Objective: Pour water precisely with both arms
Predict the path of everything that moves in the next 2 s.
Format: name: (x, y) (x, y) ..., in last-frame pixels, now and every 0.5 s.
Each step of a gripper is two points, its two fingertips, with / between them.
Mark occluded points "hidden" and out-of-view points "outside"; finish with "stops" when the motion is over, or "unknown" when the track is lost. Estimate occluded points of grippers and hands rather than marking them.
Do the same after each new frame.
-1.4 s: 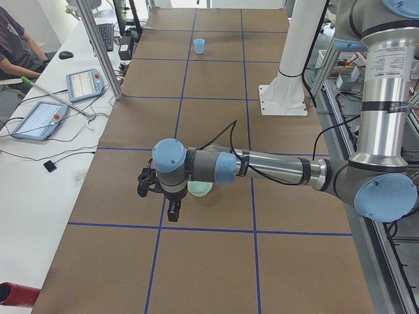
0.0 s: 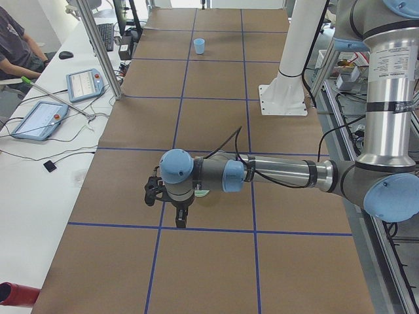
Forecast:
robot's left gripper: (183, 222)/(186, 198) (187, 223)/(190, 199) (197, 221)/(199, 197) stops

